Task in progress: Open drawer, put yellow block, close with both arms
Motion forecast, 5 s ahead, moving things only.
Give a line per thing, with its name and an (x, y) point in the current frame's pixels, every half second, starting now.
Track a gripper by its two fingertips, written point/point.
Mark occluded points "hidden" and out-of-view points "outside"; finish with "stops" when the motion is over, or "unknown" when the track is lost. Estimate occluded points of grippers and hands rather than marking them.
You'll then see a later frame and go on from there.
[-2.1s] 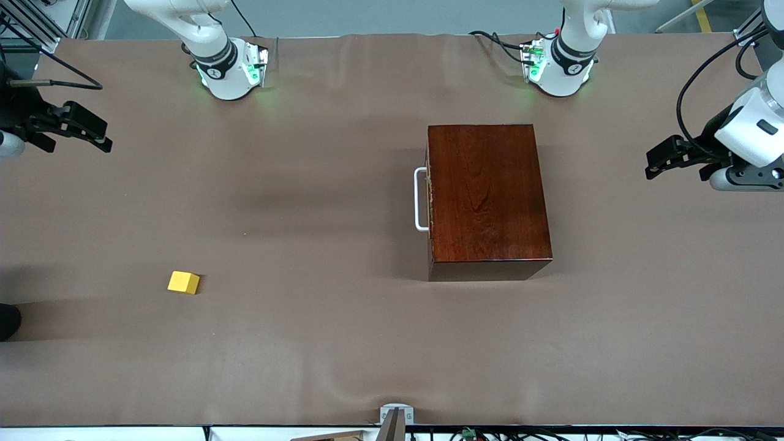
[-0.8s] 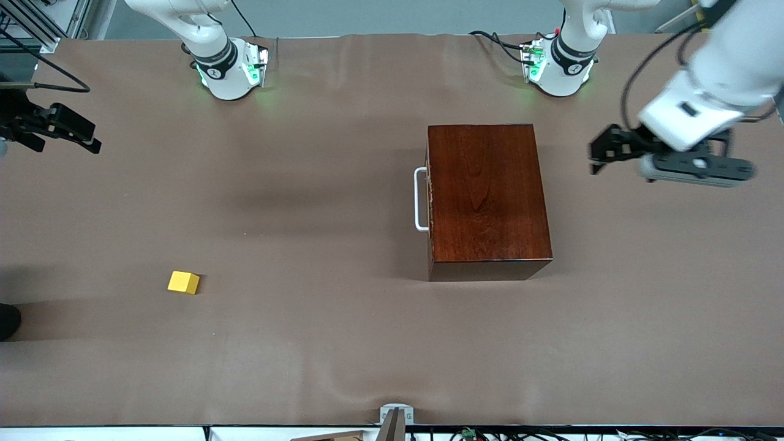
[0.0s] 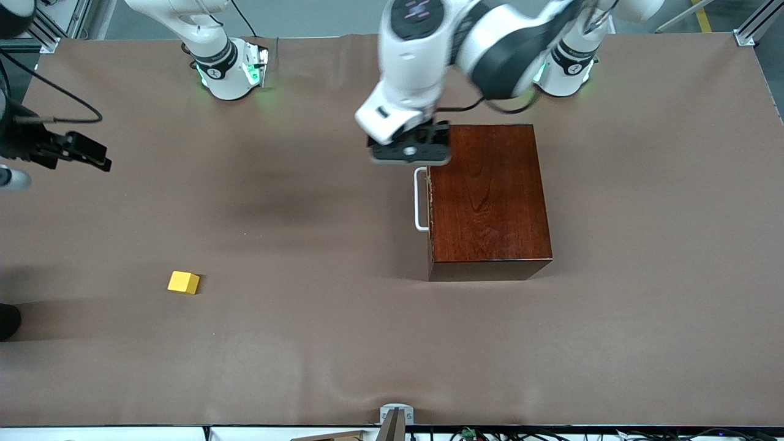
wooden drawer with white handle: (479, 200) (479, 200) (479, 200) (479, 200) (477, 200) (472, 200) (461, 200) (450, 201) (439, 201) (428, 201) (419, 201)
robot's left gripper: (384, 154)/(427, 155) (382, 182)/(419, 181) (380, 192)/(415, 190) (384, 197)/(419, 195) (386, 199)/(418, 197) (379, 201)/(412, 199) (367, 204)/(400, 203) (353, 203)/(387, 203) (343, 202)/(378, 203) (335, 201)/(369, 202) (323, 199)/(358, 201)
robot's right gripper: (59, 165)/(108, 167) (65, 178)/(113, 181) (71, 187)/(118, 190) (80, 205)/(124, 209) (95, 229)/(136, 233) (125, 240)/(162, 243) (148, 251)/(184, 254) (154, 268)/(188, 271) (164, 274)/(197, 277) stops

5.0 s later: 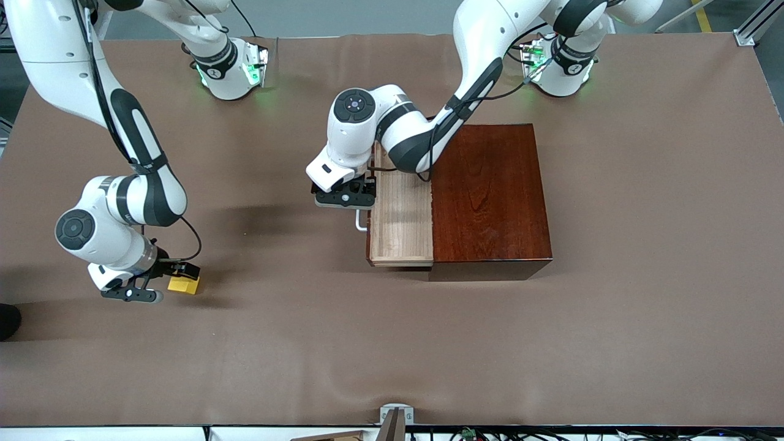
yellow block: (184, 283) (184, 283) (184, 283) (183, 283) (178, 283) (168, 285) (171, 289) (216, 281) (290, 248) (354, 218) (382, 206)
robot's left gripper: (324, 199)/(358, 201) (321, 199)/(356, 200) (370, 189)/(414, 183) (511, 186)/(558, 171) (618, 179)/(667, 173) (635, 177)/(685, 182) (642, 174)/(693, 178) stops
robot's right gripper: (162, 273)/(194, 276) (166, 276)/(197, 280) (165, 278)/(195, 282) (168, 279)/(193, 283) (169, 282)/(188, 282) (155, 286)/(175, 280) (149, 292)/(168, 279) (208, 292)/(220, 272) (284, 268)/(289, 246) (349, 226)/(347, 204) (381, 211)/(378, 189)

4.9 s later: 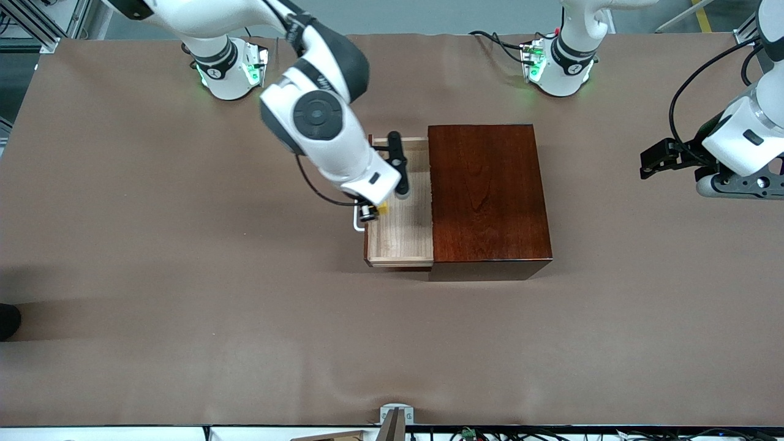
yellow block: (377, 206) (397, 205) (399, 214) stops
robot's left gripper: (644, 175)/(695, 177) (644, 175)/(695, 177) (644, 175)/(695, 177) (644, 175)/(695, 177) (644, 175)/(695, 178) (644, 175)/(695, 178) (644, 175)/(695, 178) (588, 161)/(640, 172) (449, 108)/(488, 134) (367, 141)/(388, 174) (358, 179)/(357, 213)
robot's right gripper: (375, 212)/(372, 190) (396, 214)/(392, 193) (399, 223)/(396, 203) (402, 222)/(400, 203) (404, 228)/(400, 195) (389, 214)/(389, 179) (316, 233)/(328, 194) (239, 212)/(274, 180) (117, 198)/(168, 178) (64, 174)/(117, 160) (46, 156)/(99, 147)

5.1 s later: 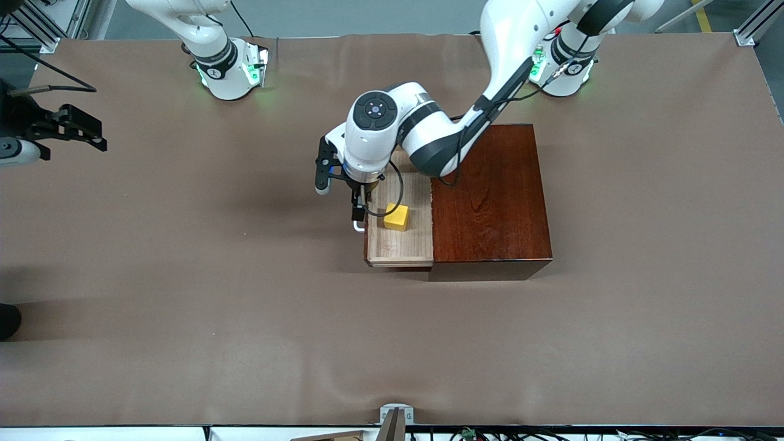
yellow block: (396, 217) (398, 217) (419, 217) hidden hidden hidden hidden hidden hidden hidden hidden
wooden drawer with white handle: (418, 201) (420, 201) (444, 201) (479, 200) stops
robot's left gripper: (358, 182)/(356, 215) (363, 186)/(361, 219) (388, 186)/(386, 219) (425, 184)/(425, 218) (419, 189)/(422, 223) (384, 192)/(403, 219) (460, 187)/(506, 205) (576, 159)/(632, 167) (623, 164)/(676, 167) (643, 165)/(693, 169) (645, 164)/(695, 167)
robot's right gripper: (51, 155)/(103, 147) (56, 160)/(107, 153) (47, 157)/(97, 152) (35, 153)/(87, 149) (51, 149)/(102, 148) (47, 156)/(99, 155) (48, 158)/(99, 157) (44, 159)/(95, 158) stops

